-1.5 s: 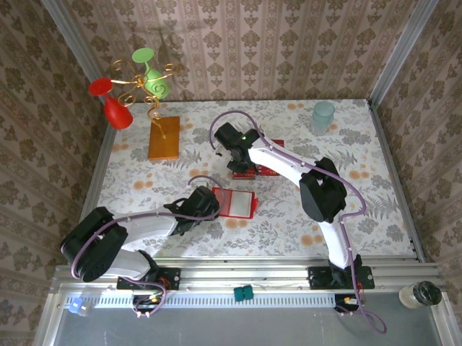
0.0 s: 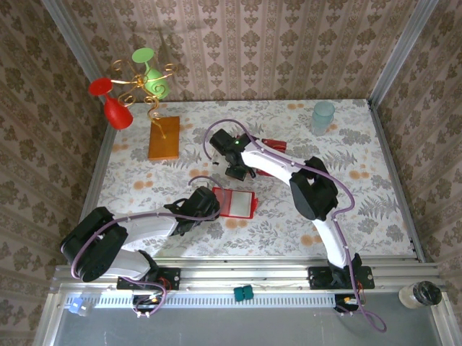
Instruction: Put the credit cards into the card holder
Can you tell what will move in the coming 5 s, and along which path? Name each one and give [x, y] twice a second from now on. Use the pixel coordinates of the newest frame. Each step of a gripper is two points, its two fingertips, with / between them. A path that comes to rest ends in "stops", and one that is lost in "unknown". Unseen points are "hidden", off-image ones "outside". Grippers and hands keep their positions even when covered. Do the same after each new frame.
red credit card: [240, 174] [237, 181] [233, 188] [229, 194] [229, 198] [229, 200] [233, 198] [236, 196] [236, 197] [235, 200] [235, 202]
robot's left gripper: [200, 206]/[215, 206] [200, 206]/[215, 206] [198, 207]/[213, 206] [195, 211]/[210, 210] [192, 209]/[208, 208] [187, 207]/[203, 205] [189, 204]/[205, 203] [189, 206]/[206, 205] [195, 209]/[211, 208] [192, 207]/[209, 205] [200, 203]/[217, 202]
robot's right gripper: [241, 168]/[241, 168] [236, 164]/[236, 164] [235, 169]/[235, 169] [230, 190]/[230, 189] [229, 196]/[229, 196] [228, 196]/[229, 195] [232, 192]/[233, 192] [237, 192]/[237, 192] [236, 192]/[237, 192] [235, 193]/[236, 192] [236, 196]/[236, 195]

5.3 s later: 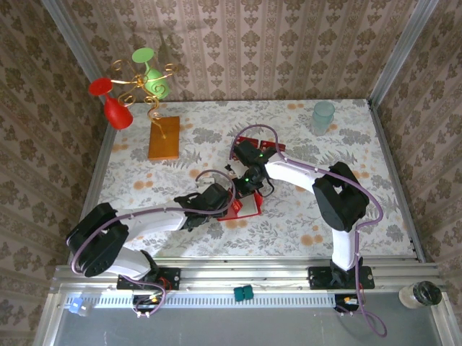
red credit card: [235, 203] [240, 192] [246, 197] [245, 195] [243, 195] [243, 199] [243, 203] [241, 204] [238, 205] [233, 205] [232, 205]
robot's right gripper: [236, 196]/[236, 196] [240, 187]/[240, 187] [248, 195]/[249, 195] [245, 192]/[246, 192] [244, 193]/[244, 193] [243, 197]/[243, 197] [245, 202]/[245, 202] [245, 204]/[245, 204] [238, 203]/[241, 204] [243, 199]/[244, 199] [236, 206]/[236, 206]

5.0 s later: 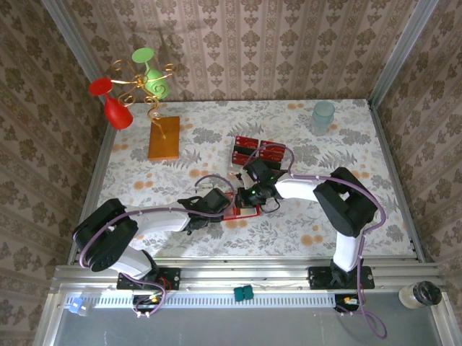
robot's left gripper: [201, 209]/[217, 208] [199, 209]/[215, 208] [197, 208]/[213, 207] [196, 208]/[212, 207] [194, 207]/[210, 206] [193, 207]/[209, 206] [193, 207]/[209, 206] [196, 191]/[212, 189] [216, 196]/[232, 196] [218, 199]/[234, 199] [217, 200]/[234, 200]
robot's right gripper: [236, 206]/[236, 206] [233, 204]/[234, 204] [235, 199]/[235, 199] [232, 202]/[232, 202] [231, 202]/[231, 202] [233, 202]/[233, 202] [231, 205]/[232, 205] [240, 189]/[241, 189] [248, 192]/[250, 192] [245, 197]/[247, 197] [245, 191]/[247, 191]

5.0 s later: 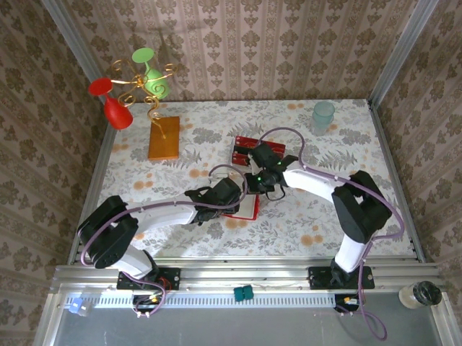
red card holder wallet: [238, 204] [242, 203] [247, 201] stops
robot's left gripper: [217, 200]/[234, 200] [217, 201]/[233, 201] [217, 200]/[234, 200] [223, 194]/[239, 193] [230, 197]/[246, 197] [225, 200]/[241, 201] [227, 201]/[243, 202] [228, 196]/[244, 197] [231, 198]/[246, 200] stops
robot's right gripper: [245, 190]/[247, 190] [251, 203]/[251, 203] [257, 196]/[258, 196] [250, 183]/[251, 183] [254, 191]/[254, 191] [249, 193]/[250, 193] [248, 194]/[248, 194] [248, 195]/[248, 195] [247, 195]/[248, 195] [252, 185]/[252, 186] [252, 189]/[253, 189]

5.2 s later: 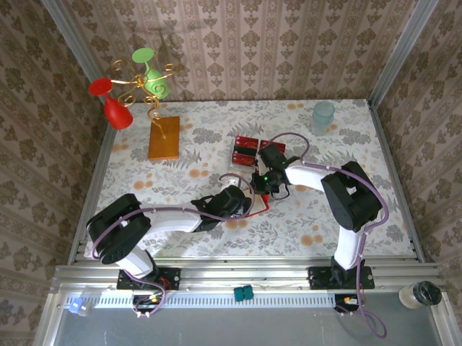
robot's left gripper: [231, 198]/[247, 200] [232, 198]/[248, 200] [232, 202]/[245, 204] [232, 202]/[244, 204] [232, 202]/[244, 204] [230, 202]/[244, 204] [214, 199]/[229, 200] [198, 193]/[213, 192] [196, 193]/[210, 191] [200, 191]/[215, 189] [207, 191]/[222, 190]
robot's right gripper: [251, 192]/[252, 192] [249, 193]/[250, 193] [249, 192]/[250, 192] [247, 189]/[256, 191] [245, 193]/[254, 194] [242, 194]/[251, 196] [232, 197]/[244, 199] [221, 210]/[237, 213] [216, 206]/[232, 209] [249, 185]/[266, 186] [258, 193]/[267, 193]

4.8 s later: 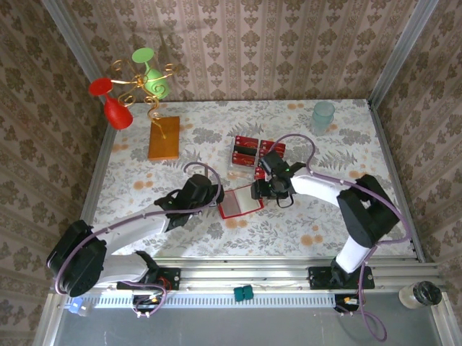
robot's left gripper: [204, 190]/[219, 188] [209, 193]/[224, 193] [214, 192]/[229, 192] stops
robot's right gripper: [256, 194]/[271, 193] [263, 193]/[263, 193] [271, 200]/[272, 200] [265, 172]/[288, 171] [272, 160]/[298, 156] [263, 172]/[275, 165] [263, 170]/[270, 164] [264, 172]/[270, 166] [266, 170]/[267, 169] [260, 173]/[260, 173] [259, 173]/[259, 172]

